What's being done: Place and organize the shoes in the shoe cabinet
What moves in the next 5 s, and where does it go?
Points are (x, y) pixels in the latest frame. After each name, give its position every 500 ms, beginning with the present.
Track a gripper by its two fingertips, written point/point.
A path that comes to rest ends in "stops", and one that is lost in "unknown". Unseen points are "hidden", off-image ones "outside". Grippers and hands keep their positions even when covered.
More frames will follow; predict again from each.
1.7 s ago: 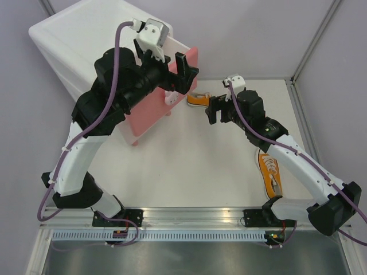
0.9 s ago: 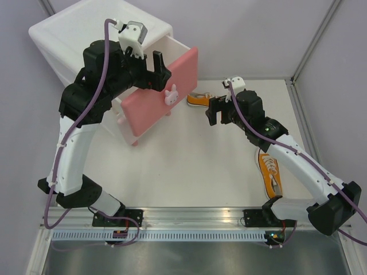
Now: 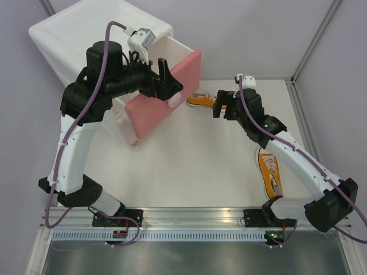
pink-fronted drawer: (151, 86) (151, 86) (160, 91) (162, 92) stops
orange sneaker: (208, 102) (208, 102) (209, 102) (209, 103) (209, 103) (209, 102) (209, 104) (208, 118) (215, 142) (222, 156) (222, 156)
robot's left gripper: (163, 79)/(182, 86) (163, 79)/(182, 86) (177, 87)/(191, 96) (181, 87)/(194, 95) (153, 64)/(173, 69) (128, 61)/(152, 59) (130, 62)/(154, 59) (136, 59)/(161, 58) (138, 56)/(163, 57) (139, 56)/(164, 58) (139, 59)/(164, 60)
robot's right gripper: (214, 106)/(235, 106) (218, 99)/(235, 109) (222, 102)/(237, 113) (225, 97)/(238, 110) (226, 97)/(237, 111) (223, 101)/(231, 115) (226, 103)/(228, 107) (224, 111)/(225, 112) (228, 137)/(230, 136) (229, 133)/(242, 132) (219, 145)/(235, 147)

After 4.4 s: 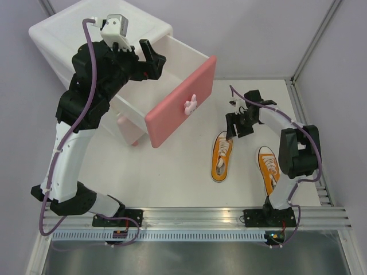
orange sneaker: (222, 156) (222, 156) (222, 156) (222, 156) (223, 156) (233, 142) (259, 78) (236, 29) (203, 24) (175, 42) (187, 30)
robot's left gripper: (139, 57)/(164, 58) (139, 57)/(164, 58) (141, 64)/(165, 65) (139, 64)/(164, 64) (138, 63)/(163, 64) (140, 65)/(165, 65) (143, 65)/(167, 67) (139, 66)/(163, 68) (126, 70)/(152, 72) (124, 69)/(150, 73) (152, 79)/(170, 91)
robot's right gripper: (227, 139)/(238, 137) (221, 136)/(235, 137) (215, 153)/(229, 155) (212, 165)/(220, 167) (212, 171)/(214, 171) (221, 162)/(221, 162) (246, 89)/(246, 89) (227, 40)/(227, 40) (168, 47)/(168, 47) (160, 66)/(160, 66) (172, 51)/(172, 51)

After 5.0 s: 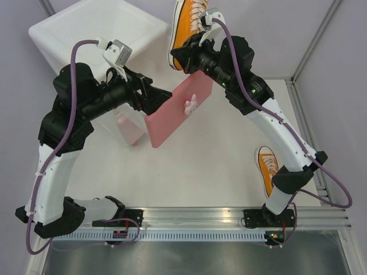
pink-fronted drawer: (163, 93) (164, 93) (175, 101) stops
orange sneaker: (188, 29) (191, 25) (187, 29) (175, 48) (162, 75) (160, 82) (154, 94) (153, 96) (157, 101) (158, 104) (158, 104)
robot's left gripper: (153, 80)/(171, 93) (180, 99)/(192, 111) (190, 109)/(197, 125) (139, 73)/(162, 80) (112, 66)/(141, 64) (100, 70)/(129, 66) (103, 71)/(132, 67) (103, 73)/(131, 70) (103, 73)/(131, 70) (106, 71)/(135, 68) (117, 68)/(145, 65)
robot's right gripper: (172, 50)/(172, 50) (174, 47)/(174, 47) (172, 51)/(172, 51) (168, 72)/(168, 72) (163, 101)/(163, 101) (164, 111)/(164, 111) (164, 118)/(164, 118) (162, 116)/(162, 116) (158, 112)/(162, 104) (158, 91)/(172, 73) (221, 69)/(247, 69)

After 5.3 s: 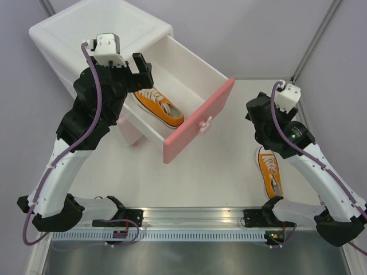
orange sneaker: (270, 173) (270, 173) (269, 171) (264, 160) (260, 142) (259, 132) (259, 132) (259, 132) (258, 133) (267, 110) (286, 46)
robot's left gripper: (122, 66)/(150, 64) (129, 67)/(156, 67) (132, 70)/(158, 70) (133, 70)/(160, 70) (133, 70)/(160, 71) (132, 69)/(158, 70) (132, 69)/(159, 70) (132, 68)/(159, 70) (132, 69)/(158, 70) (131, 66)/(158, 67) (128, 65)/(156, 66)
robot's right gripper: (256, 109)/(275, 118) (261, 152)/(275, 164) (258, 161)/(271, 173) (263, 170)/(263, 170) (262, 128)/(262, 128) (252, 120)/(262, 124) (250, 143)/(258, 147) (248, 142)/(255, 145) (251, 145)/(251, 145) (257, 123)/(257, 123) (272, 62)/(272, 62)

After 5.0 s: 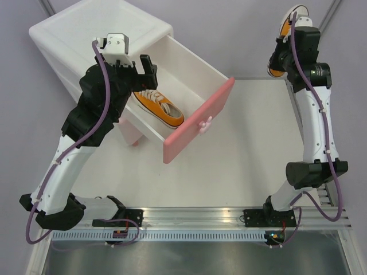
orange sneaker: (288, 41) (255, 27) (205, 28) (178, 57) (174, 70) (176, 81) (175, 81) (174, 82) (172, 84) (173, 87) (176, 88)
robot's left gripper: (128, 65)/(155, 66) (123, 67)/(150, 68) (123, 69)/(150, 69) (124, 71)/(151, 71) (122, 71)/(149, 71) stops
robot's right gripper: (272, 59)/(272, 59) (243, 46)/(243, 46) (197, 48)/(197, 48) (183, 86)/(183, 86) (181, 97)/(181, 97) (185, 101)/(185, 101) (185, 100)/(185, 100) (183, 99)/(183, 99) (182, 101)/(182, 101) (184, 104)/(184, 104) (182, 102)/(185, 97)

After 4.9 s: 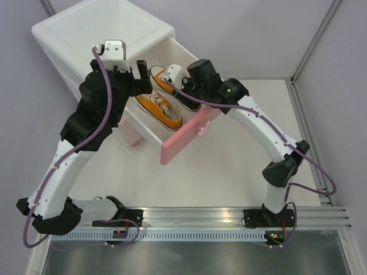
pink-fronted drawer: (174, 104) (174, 104) (174, 104) (174, 104) (174, 104) (174, 104) (173, 102) (170, 100) (164, 94) (156, 89) (151, 85)
orange sneaker: (157, 105) (157, 105) (157, 105) (157, 105) (157, 105) (157, 105) (156, 104) (154, 102) (151, 99) (142, 93) hidden
orange sneaker: (176, 88) (176, 88) (176, 88) (176, 88) (176, 88) (176, 88) (174, 87) (173, 85) (170, 81) (161, 74) (155, 69)
robot's left gripper: (121, 70)/(148, 71) (120, 70)/(148, 71) (120, 70)/(148, 71) (125, 67)/(153, 67) (120, 60)/(148, 58) (99, 58)/(130, 56) (85, 57)/(118, 54) (81, 56)/(114, 53) (80, 56)/(113, 53) (81, 56)/(114, 53) (93, 55)/(125, 55)
robot's right gripper: (182, 103)/(185, 97) (181, 99)/(186, 90) (178, 80)/(191, 65) (211, 82)/(237, 66) (218, 137)/(235, 118) (196, 145)/(208, 126) (194, 137)/(205, 120) (193, 126)/(200, 114) (189, 113)/(196, 100) (176, 107)/(183, 95) (158, 94)/(172, 74)

